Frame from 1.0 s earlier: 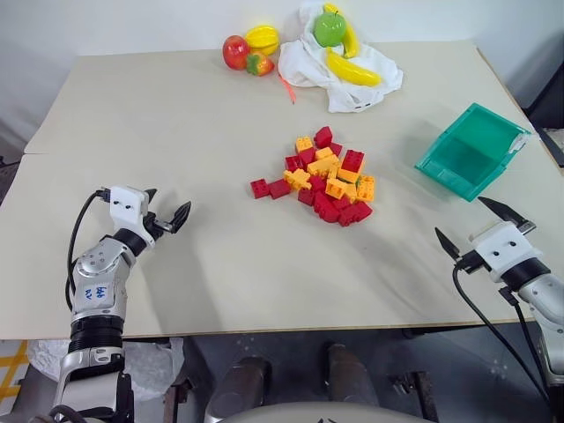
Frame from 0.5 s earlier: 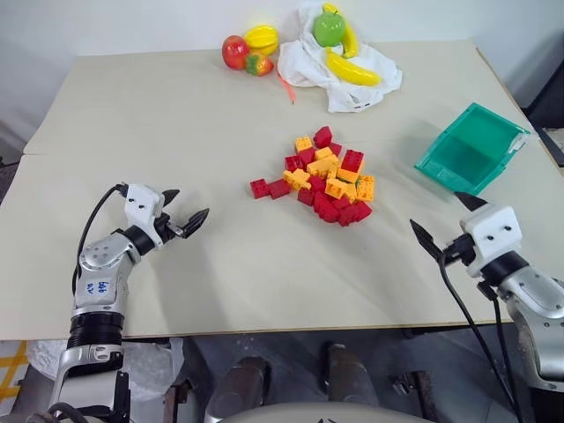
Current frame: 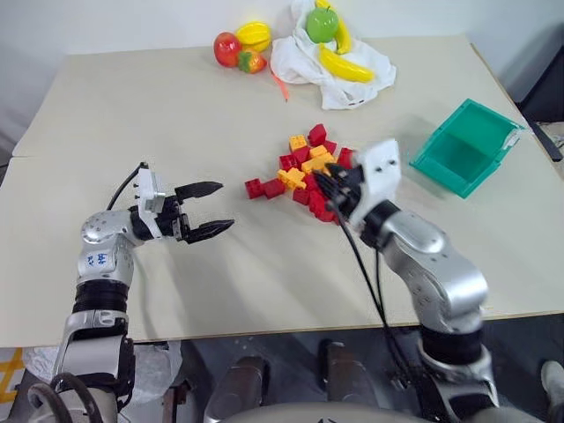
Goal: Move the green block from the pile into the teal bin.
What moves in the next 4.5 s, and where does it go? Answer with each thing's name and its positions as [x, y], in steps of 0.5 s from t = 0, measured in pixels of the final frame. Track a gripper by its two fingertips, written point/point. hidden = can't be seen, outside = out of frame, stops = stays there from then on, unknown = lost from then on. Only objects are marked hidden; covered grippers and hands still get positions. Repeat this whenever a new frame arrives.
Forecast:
green block: hidden hidden hidden hidden [344, 171] [340, 169] [336, 163] [338, 157] hidden hidden
red block: [346, 159] [338, 158] hidden hidden [407, 189] hidden hidden [399, 185] [402, 186] [405, 186]
long yellow block: hidden [359, 183] [373, 182] [377, 181] [379, 180] [379, 179] hidden [372, 178] stops
yellow block: hidden [337, 168] hidden hidden [356, 146] [352, 146] [348, 145] [349, 144] stops
left gripper: [223, 185]/[234, 221] [227, 184]/[236, 223] [228, 180]/[238, 218] [233, 181]/[242, 220] [237, 182]/[246, 220] [237, 182]/[247, 222] [235, 183]/[246, 222] [240, 182]/[252, 220] [251, 176]/[264, 213] [262, 170]/[276, 206]
right gripper: [313, 172]/[327, 164] [301, 179]/[315, 164] [345, 189]/[361, 174] [390, 214]/[415, 192] [412, 213]/[448, 184] [338, 175]/[368, 157] [320, 167]/[343, 151] [336, 164]/[358, 148] [362, 171]/[388, 148] [389, 179]/[417, 148]

